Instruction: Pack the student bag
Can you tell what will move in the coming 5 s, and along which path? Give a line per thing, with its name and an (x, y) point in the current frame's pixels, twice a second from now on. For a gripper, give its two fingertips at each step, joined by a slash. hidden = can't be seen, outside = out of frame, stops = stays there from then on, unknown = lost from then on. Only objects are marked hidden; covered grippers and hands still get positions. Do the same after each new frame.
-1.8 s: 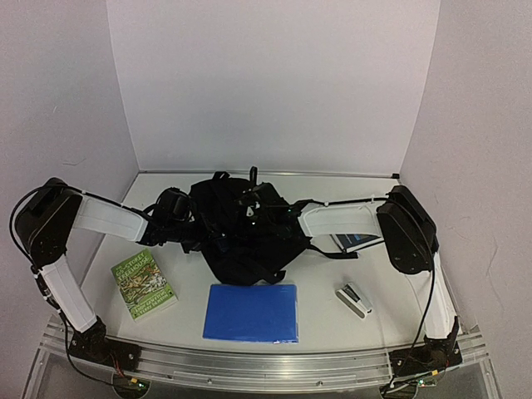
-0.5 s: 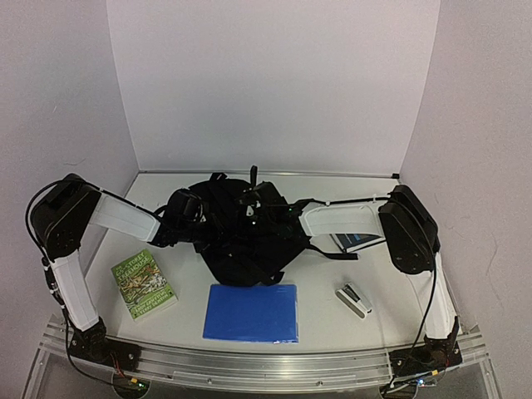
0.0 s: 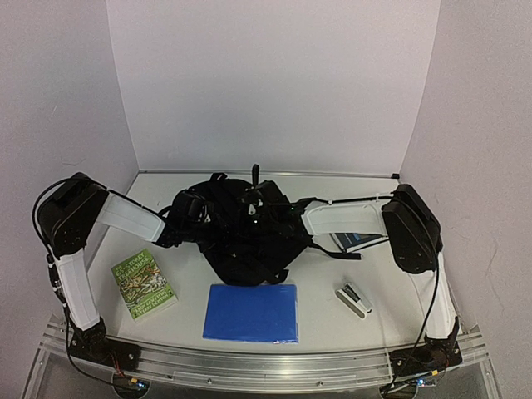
robot's left gripper: (232, 239)/(237, 235) (210, 236)/(226, 224) (211, 254)/(229, 245) (224, 258)/(232, 255) (241, 273)/(250, 273) (233, 234)/(251, 231) (221, 240)/(239, 234) (219, 240)/(236, 233) (221, 249)/(240, 241) (232, 250)/(245, 245) (238, 256)/(244, 254)
robot's right gripper: (233, 230)/(236, 231) (237, 210)/(256, 214) (251, 239)/(267, 242) (260, 249)/(263, 250) (273, 240)/(275, 241) (284, 247)/(285, 247) (260, 232)/(268, 233) (243, 246)/(254, 247) (245, 263)/(255, 263) (248, 267)/(256, 266) (248, 267)/(256, 267)

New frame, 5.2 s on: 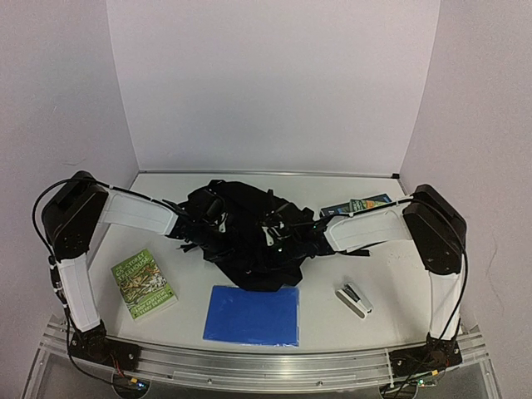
black backpack: (251, 232) (249, 234) (249, 234) (249, 234) (248, 236) (249, 240) (250, 241) (249, 241) (247, 242) (244, 243) (241, 242)
robot's left gripper: (242, 257)/(242, 257) (238, 251)/(238, 251) (238, 251)/(239, 251) (239, 250)/(240, 250) (238, 252)/(238, 252) (225, 256)/(240, 250) (201, 250)/(221, 243) (185, 244)/(205, 229) (200, 238)/(213, 226) (209, 240)/(209, 240) (198, 243)/(199, 243)
robot's right gripper: (249, 268)/(257, 267) (253, 265)/(261, 265) (254, 264)/(265, 263) (237, 247)/(250, 246) (240, 278)/(249, 276) (245, 289)/(249, 287) (242, 257)/(242, 257) (219, 252)/(219, 252) (201, 265)/(202, 265) (198, 272)/(214, 265) (223, 267)/(238, 261)

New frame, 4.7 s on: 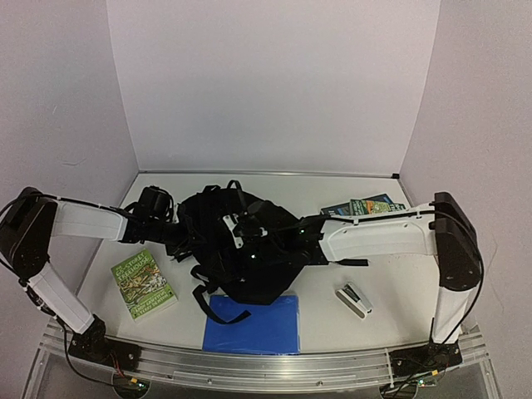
robot's left gripper: (204, 242)/(205, 242) (194, 244)/(195, 244) (194, 244)/(194, 244) (193, 245)/(194, 245) (192, 247)/(192, 247) (183, 252)/(190, 246) (191, 243)/(209, 235) (220, 258)/(232, 247) (234, 262)/(240, 257) (237, 263)/(237, 262) (233, 264)/(233, 264)
robot's right gripper: (210, 269)/(231, 260) (229, 275)/(239, 268) (224, 277)/(233, 271) (227, 279)/(235, 274) (234, 276)/(234, 276) (236, 274)/(236, 274) (233, 270)/(233, 270) (232, 267)/(232, 267) (232, 268)/(232, 268) (232, 267)/(236, 266) (246, 257)/(269, 258)

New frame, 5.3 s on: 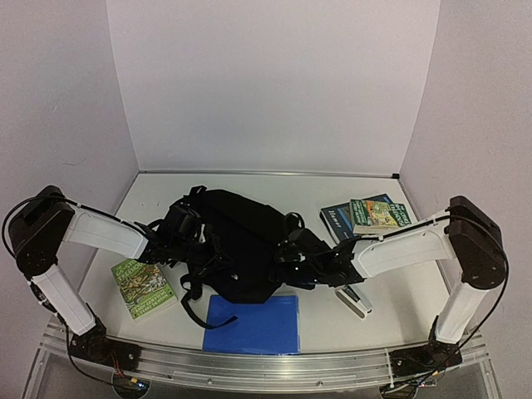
black backpack: (235, 242) (235, 242) (234, 241) (234, 240) (234, 242) (235, 243) (236, 244) (236, 244) (236, 243) (237, 242) (223, 224)
robot's left gripper: (232, 263)/(233, 263) (232, 262)/(232, 262) (219, 254)/(220, 254) (207, 243)/(207, 243) (194, 227)/(194, 227) (189, 225)/(204, 214) (159, 225)/(173, 204) (163, 238)/(175, 214) (168, 238)/(180, 215) (177, 229)/(179, 224) (170, 210)/(171, 209)
robot's right gripper: (267, 270)/(290, 275) (278, 276)/(284, 278) (279, 274)/(279, 274) (279, 274)/(279, 274) (286, 274)/(286, 274) (282, 262)/(304, 264) (218, 263)/(252, 248) (217, 287)/(247, 268) (220, 290)/(251, 272) (222, 280)/(255, 265) (251, 245)/(288, 239)

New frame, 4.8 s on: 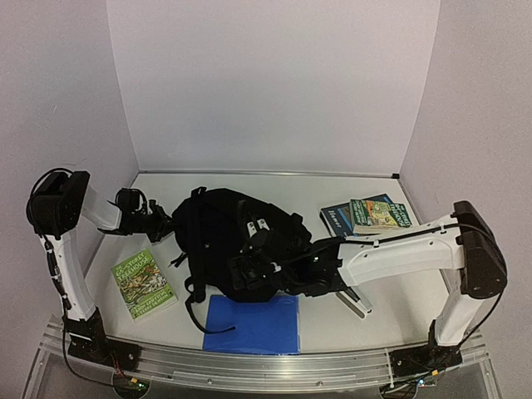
black backpack: (237, 241) (194, 190) (205, 183) (199, 180) (152, 144) (185, 174) (209, 205) (224, 225) (224, 224) (224, 224) (234, 229)
robot's left gripper: (178, 224)/(178, 223) (150, 148)/(151, 147) (178, 130)/(179, 130) (175, 132)/(176, 132) (151, 97)/(153, 97) (199, 149)/(201, 149) (259, 217)/(261, 217) (253, 218)/(273, 218) (168, 227)/(187, 210) (150, 242)/(167, 220) (155, 251)/(172, 230)
robot's right gripper: (232, 265)/(268, 253) (293, 220)/(328, 222) (307, 228)/(341, 234) (305, 227)/(338, 236) (306, 227)/(338, 237) (306, 227)/(339, 237) (318, 224)/(348, 237) (315, 222)/(348, 232) (285, 230)/(315, 236) (283, 229)/(298, 233) (302, 245)/(306, 247)

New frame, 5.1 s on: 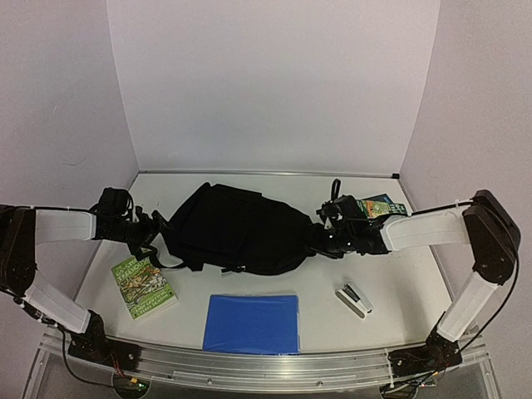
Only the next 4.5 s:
robot's left gripper: (156, 250)/(173, 229) (183, 252)/(202, 235) (200, 262)/(214, 249) (206, 261)/(214, 254) (212, 249)/(213, 248) (215, 229)/(216, 229) (215, 228)/(215, 228) (214, 227)/(215, 227) (212, 230)/(212, 229) (201, 231)/(202, 230)
robot's right gripper: (301, 240)/(316, 246) (278, 235)/(291, 240) (263, 244)/(275, 250) (263, 243)/(274, 249) (257, 248)/(268, 253) (245, 255)/(254, 260) (240, 260)/(252, 264) (241, 253)/(250, 256) (250, 256)/(250, 256) (253, 266)/(253, 266)

